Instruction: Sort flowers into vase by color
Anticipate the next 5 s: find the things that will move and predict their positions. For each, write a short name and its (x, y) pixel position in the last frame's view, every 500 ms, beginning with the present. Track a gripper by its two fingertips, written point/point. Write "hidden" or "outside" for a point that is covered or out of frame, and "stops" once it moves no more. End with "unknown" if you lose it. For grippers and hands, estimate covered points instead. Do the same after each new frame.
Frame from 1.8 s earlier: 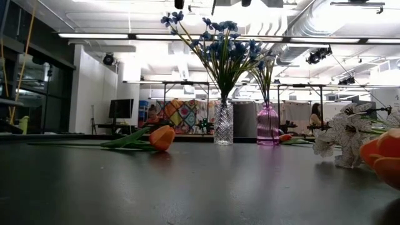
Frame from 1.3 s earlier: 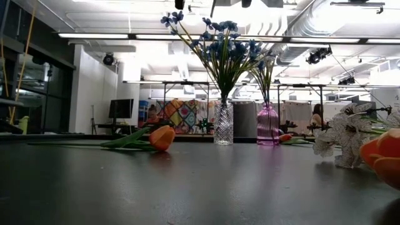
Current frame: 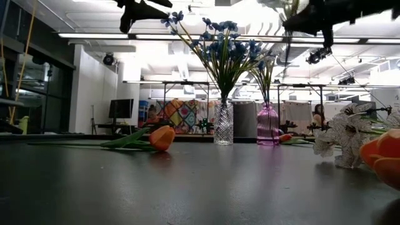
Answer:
white flower bunch: (289, 22) (283, 37) (277, 52) (271, 67) (268, 77) (268, 81) stops
right gripper: (283, 24)/(284, 28) (278, 36)/(280, 40) (273, 48)/(275, 52) (268, 62)/(269, 66) (264, 77)/(266, 81) (263, 82)/(265, 87) (266, 76)/(271, 82) (273, 69)/(281, 77) outside outside outside

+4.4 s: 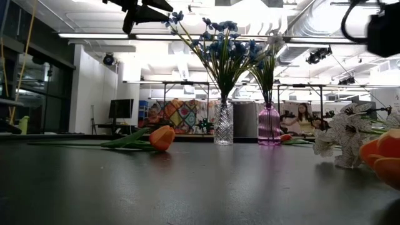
white flower bunch: (369, 134) (369, 134) (369, 134) (369, 134) (362, 111) (348, 76) (333, 44) (317, 13) (280, 6) (277, 21) (276, 36)
right gripper: outside outside outside outside outside outside outside (309, 1)/(311, 5) outside (273, 31)/(274, 35) (271, 42)/(272, 46)

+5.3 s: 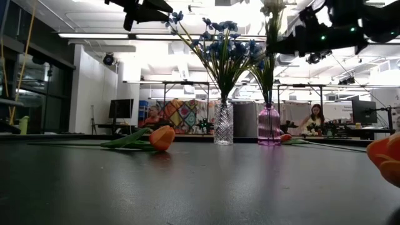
white flower bunch: (272, 43) (268, 47) (268, 52) (269, 56) (269, 63) (268, 75) (266, 80) (266, 77) (268, 73) (270, 71) (271, 71)
right gripper: (266, 47)/(267, 51) (263, 51)/(264, 55) (262, 55)/(263, 59) (263, 57)/(264, 61) (262, 66)/(263, 69) (260, 80)/(262, 84) (259, 86)/(260, 90) (257, 81)/(261, 87) (259, 75)/(263, 83) (267, 69)/(271, 78) (286, 66)/(289, 76)

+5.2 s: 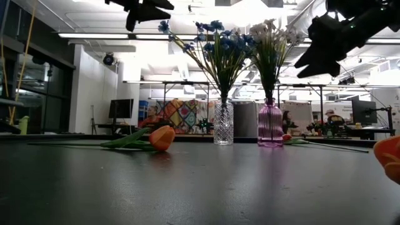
left gripper: (174, 8)/(171, 17) (149, 25)/(145, 39) outside outside outside outside outside outside outside outside outside
right gripper: (294, 66)/(298, 77) (318, 88)/(324, 98) (296, 94)/(303, 103) (288, 107)/(294, 115) (287, 113)/(294, 122) stops

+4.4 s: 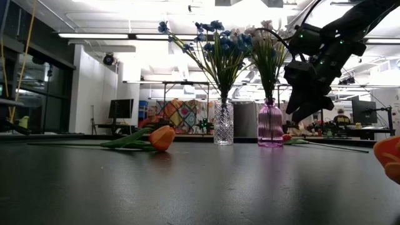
clear ribbed bottle vase: hidden hidden hidden hidden hidden (26, 130) (54, 130) (73, 131) (77, 131) stops
right gripper: (286, 113)/(294, 121) (286, 113)/(294, 121) (286, 113)/(294, 121) (285, 112)/(293, 121) (284, 111)/(292, 120) (283, 111)/(291, 119) (276, 82)/(278, 96) (251, 62)/(250, 80) (198, 54)/(200, 76) (145, 46)/(151, 72) (104, 42)/(115, 71)

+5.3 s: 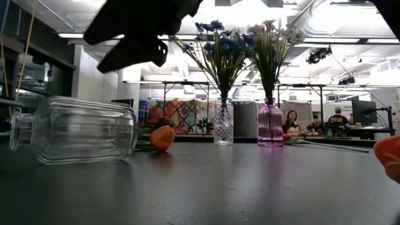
clear ribbed bottle vase: (78, 130) (79, 130) (82, 131) (92, 131) (131, 131) (171, 131) (206, 131) (226, 132) (245, 134) (249, 134) (249, 134)
right gripper: (84, 41)/(99, 71) (106, 55)/(115, 92) (111, 68)/(98, 109) (98, 117)/(96, 156) (120, 109)/(118, 135) (142, 100)/(141, 115) (169, 93)/(172, 93) (215, 91)/(237, 66) (261, 88)/(301, 39) (297, 92)/(349, 64) (271, 99)/(298, 88)

